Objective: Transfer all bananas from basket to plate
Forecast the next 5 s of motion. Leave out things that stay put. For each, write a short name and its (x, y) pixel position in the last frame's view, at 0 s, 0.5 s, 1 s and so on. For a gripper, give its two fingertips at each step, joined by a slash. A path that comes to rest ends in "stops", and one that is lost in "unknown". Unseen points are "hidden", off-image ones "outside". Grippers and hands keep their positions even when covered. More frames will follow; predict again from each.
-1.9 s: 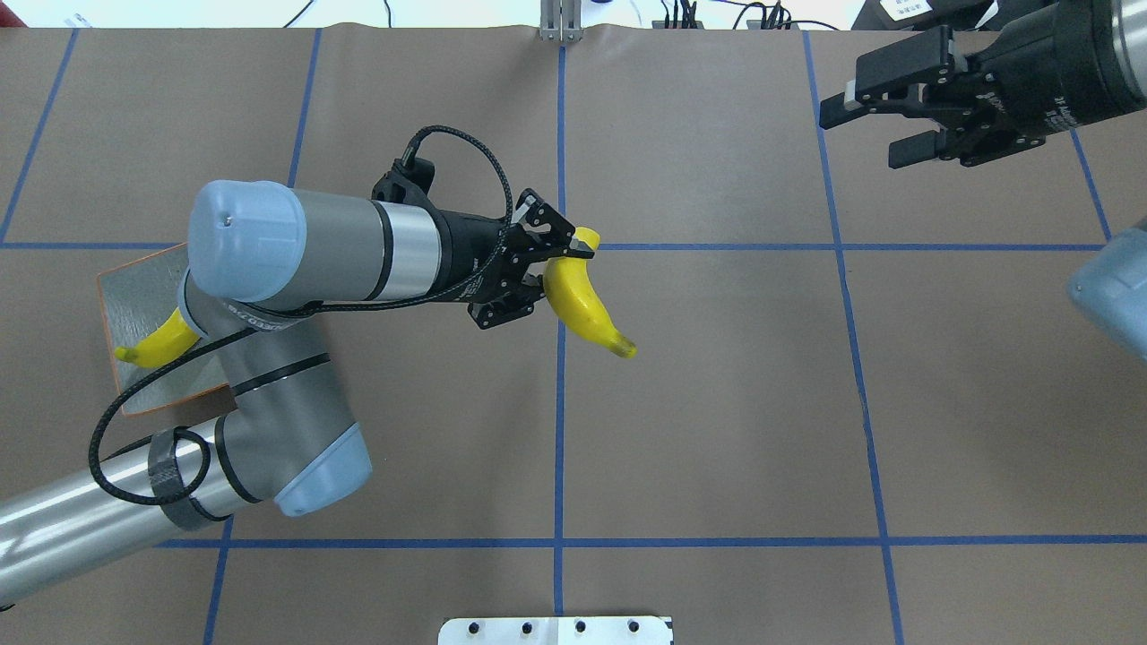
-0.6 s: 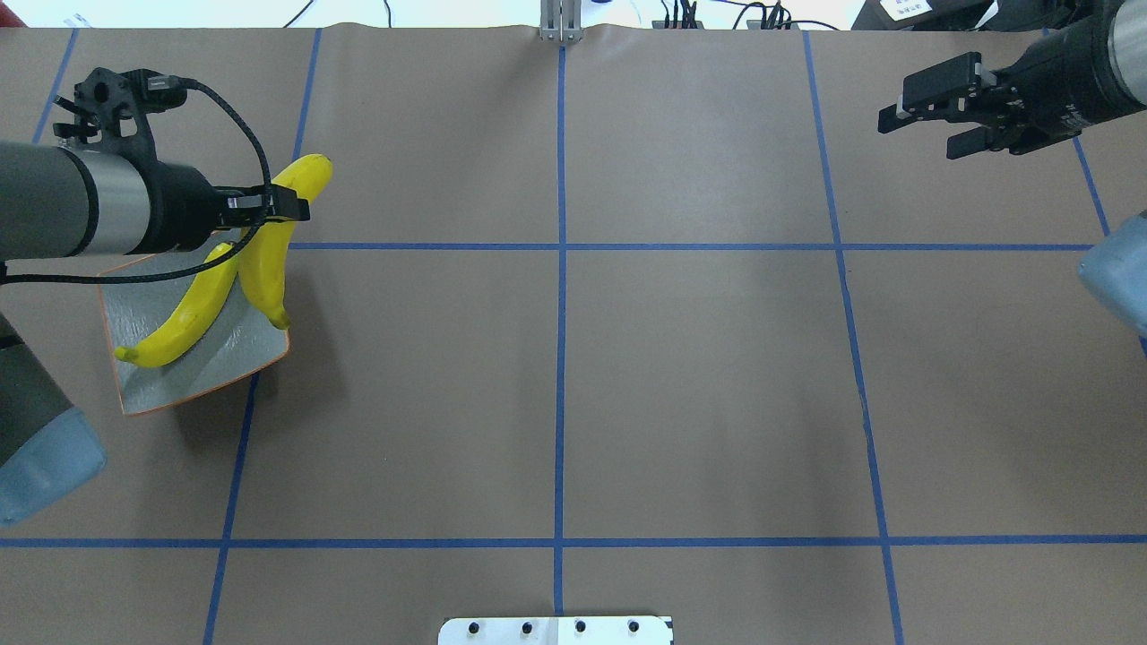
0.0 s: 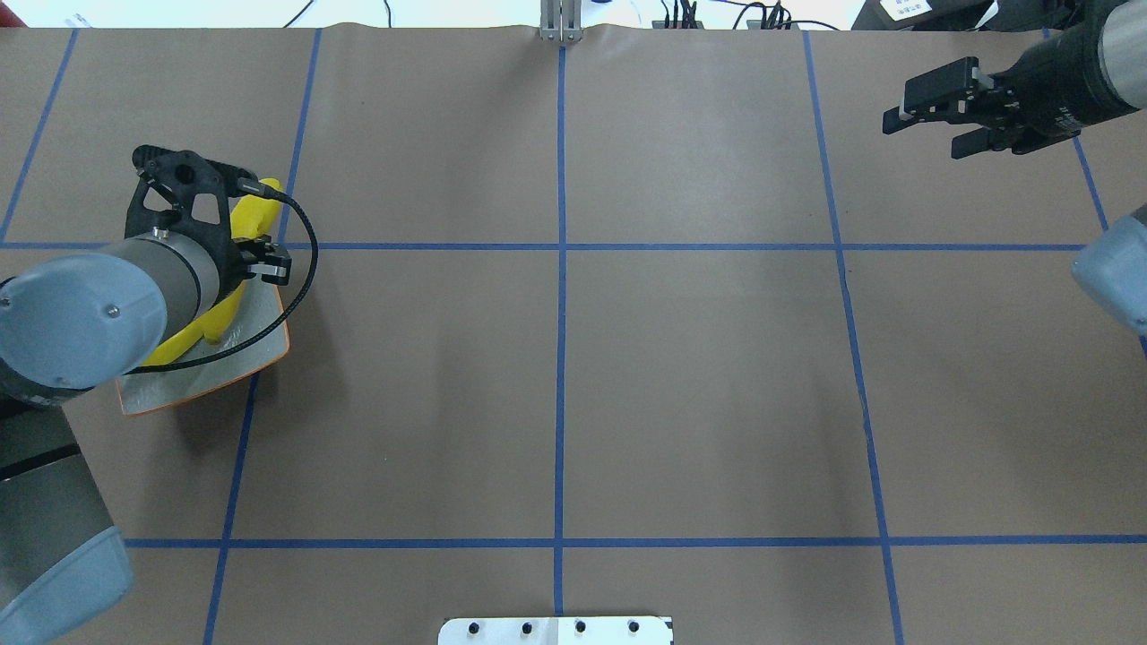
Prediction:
thick yellow banana: (238, 262) (195, 272) (152, 294) (166, 310) (187, 320) (205, 327) stops
robot's left gripper: (226, 235)/(262, 244) (174, 251)/(210, 264) (144, 270)/(178, 284) (155, 288)/(186, 302) (173, 293)/(204, 307) (168, 292)/(235, 322) (187, 297)/(259, 329) (212, 281)/(291, 320) (196, 227)/(278, 278) (229, 232)/(308, 279) (246, 236)/(323, 280)
robot's right gripper: (885, 126)/(949, 149) (885, 129)/(948, 151) (884, 130)/(948, 151) (886, 133)/(949, 154) (888, 136)/(952, 156) (889, 136)/(952, 156) (888, 136)/(951, 155) (905, 135)/(969, 152) (1013, 173)/(1078, 173) outside outside

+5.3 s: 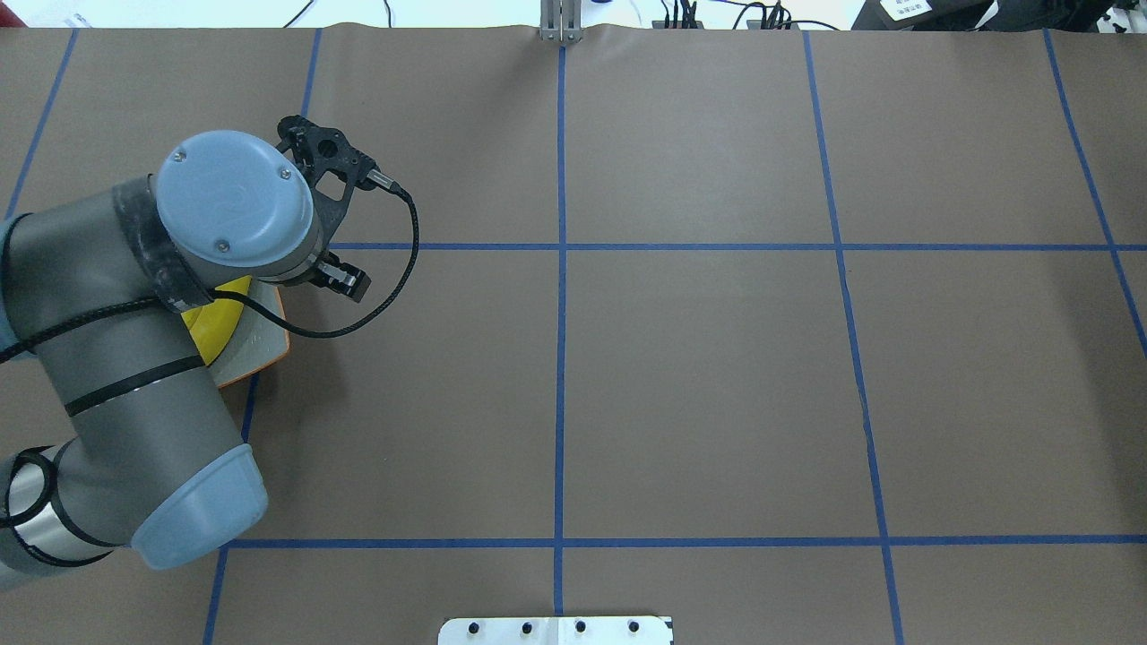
robot's left gripper: (261, 240)/(336, 281) (273, 240)/(346, 279) (275, 241)/(348, 280) (279, 239)/(352, 278) (279, 239)/(353, 278) (280, 238)/(354, 277) (280, 239)/(353, 278) (282, 240)/(354, 278) (284, 240)/(357, 278) (294, 238)/(366, 274) (309, 235)/(383, 263)

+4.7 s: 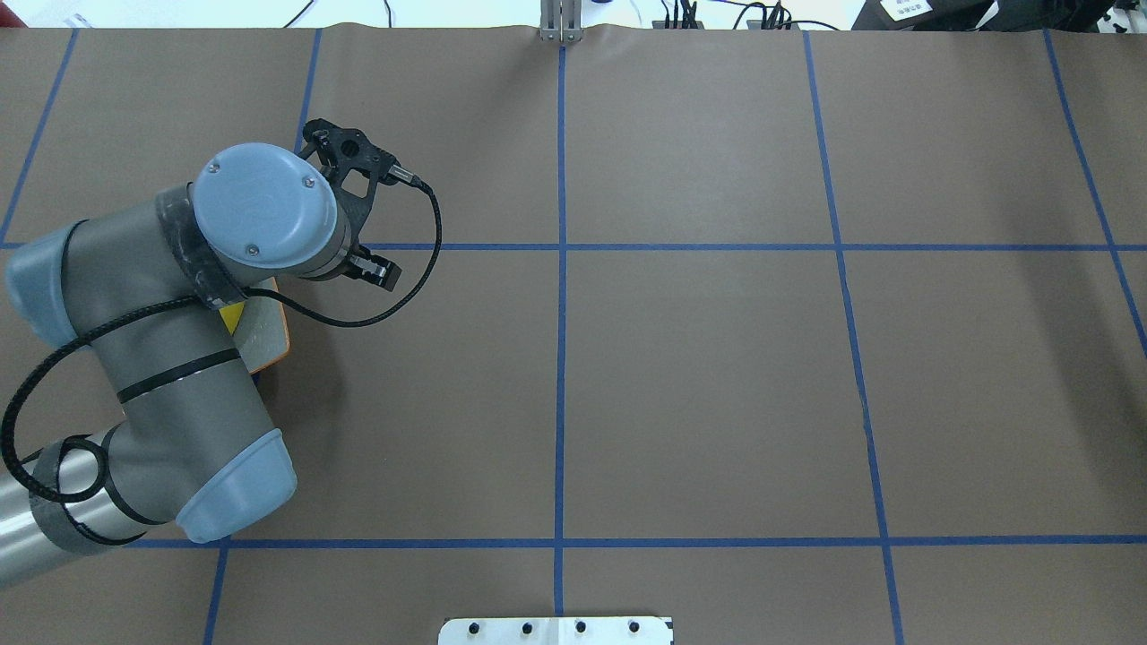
greenish-yellow banana: hidden hidden (1019, 59) (862, 102) (758, 145) (672, 185) (639, 198) (605, 211) stops
robot's left gripper: (298, 237)/(371, 271) (323, 231)/(399, 253) (396, 231)/(470, 232) (460, 238)/(529, 232) (482, 237)/(551, 230) (496, 236)/(564, 230) (522, 230)/(591, 219) (545, 222)/(614, 208) (555, 217)/(622, 200) (561, 217)/(622, 198) (578, 214)/(633, 197)
robot's right gripper: outside outside (999, 137)/(1026, 133) (856, 177)/(880, 170) (746, 230)/(768, 219) (686, 272)/(707, 257) (634, 301)/(655, 286) (611, 303)/(633, 288) stops

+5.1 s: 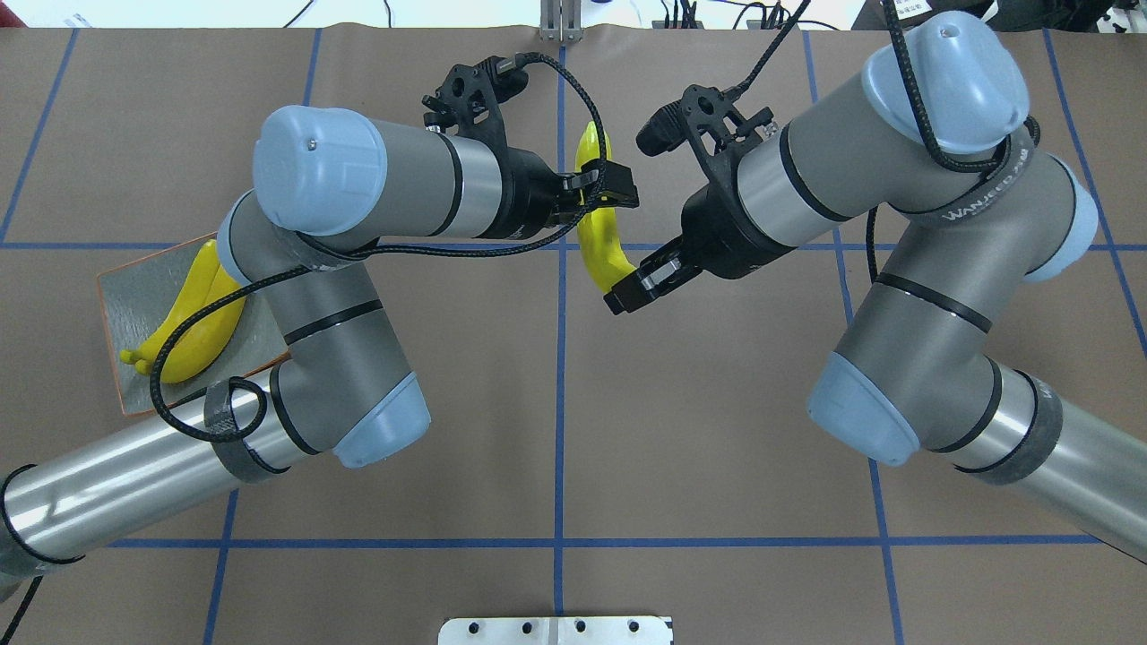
greenish-yellow banana: (600, 211) (604, 211) (599, 216) (592, 220) (563, 217) (468, 207) (362, 232) (248, 246) (149, 235) (125, 243) (116, 253)
robot's left gripper: (580, 213)/(634, 196) (596, 212)/(626, 201) (597, 213)/(625, 202) (592, 217)/(619, 206) (562, 211)/(587, 200) (466, 202)/(490, 195) (359, 230)/(382, 228) (257, 237)/(277, 239) (162, 228)/(179, 234) (139, 239)/(156, 244) (133, 250)/(150, 254)
robot's right gripper: (611, 305)/(634, 289) (610, 305)/(633, 289) (603, 305)/(639, 284) (620, 286)/(678, 256) (711, 217)/(769, 199) (821, 135)/(889, 136) (881, 131)/(960, 134) (889, 145)/(968, 147) (885, 152)/(965, 152) (881, 158)/(961, 157) (879, 164)/(958, 163)

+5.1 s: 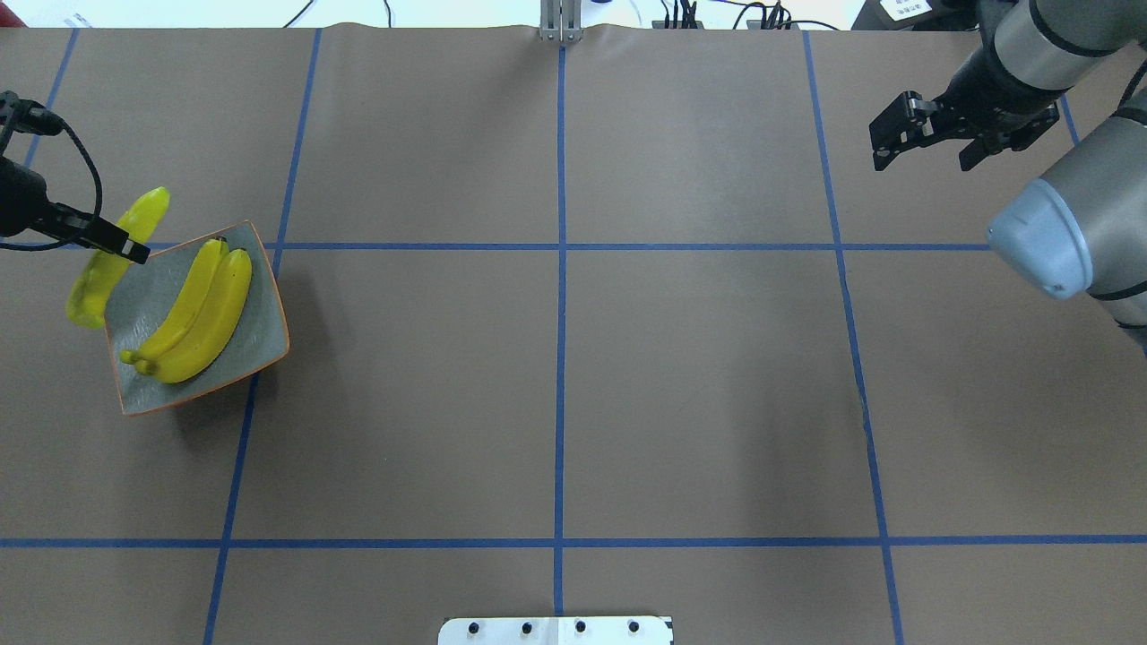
greenish-yellow banana: (113, 256) (122, 275) (132, 286) (151, 295) (161, 299) stops
robot's left gripper: (129, 254)/(147, 259) (136, 272)/(154, 276) (147, 283)/(165, 287) (147, 283)/(167, 286) (134, 259)/(178, 268) (152, 186)/(201, 190) (173, 157)/(224, 160) (182, 150)/(234, 154) (189, 145)/(241, 150) (201, 143)/(254, 149) (204, 142)/(257, 148)
robot's right gripper: (879, 165)/(958, 164) (878, 169)/(957, 168) (878, 170)/(957, 169) (878, 170)/(957, 169) (886, 173)/(965, 171) (994, 171)/(1073, 158) outside outside outside outside outside

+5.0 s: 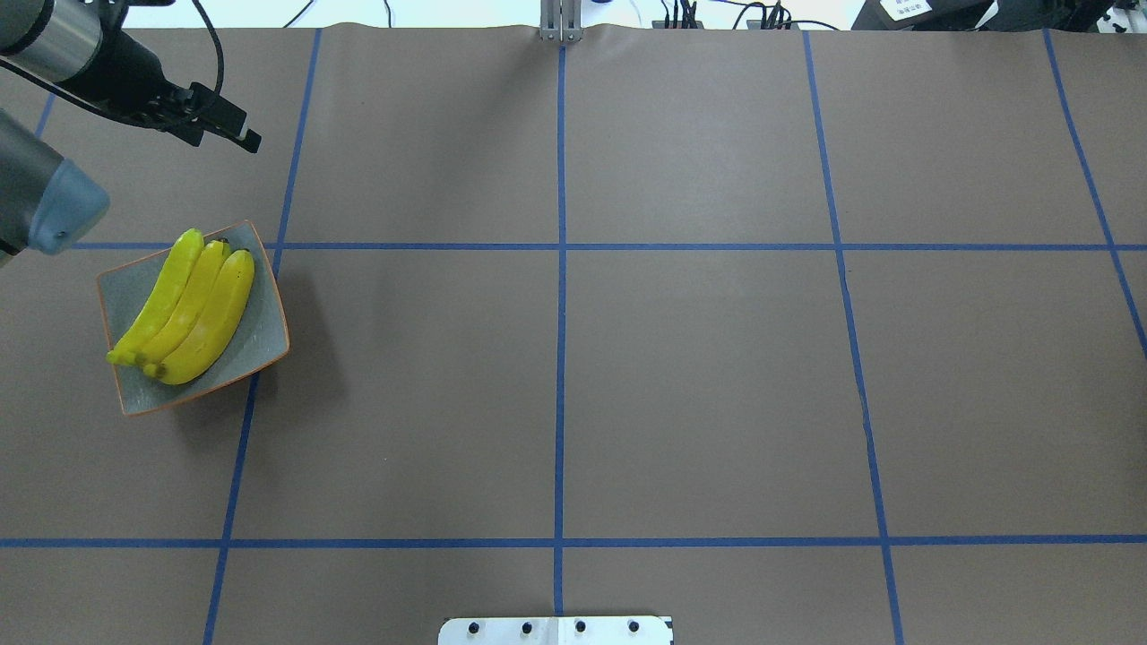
dark yellow banana: hidden hidden hidden hidden hidden hidden hidden hidden hidden (1036, 73) (911, 102)
robot's left gripper: (204, 142)/(257, 148) (207, 144)/(260, 151) (209, 144)/(261, 151) (210, 144)/(263, 152) (212, 145)/(265, 153) (214, 148)/(267, 156) (211, 153)/(264, 161) (209, 157)/(262, 165) (207, 159)/(259, 167) (208, 159)/(262, 165) (250, 142)/(308, 133)
robot's right gripper: outside outside outside outside outside outside outside outside outside (1051, 37)/(1083, 44) (907, 58)/(937, 71)

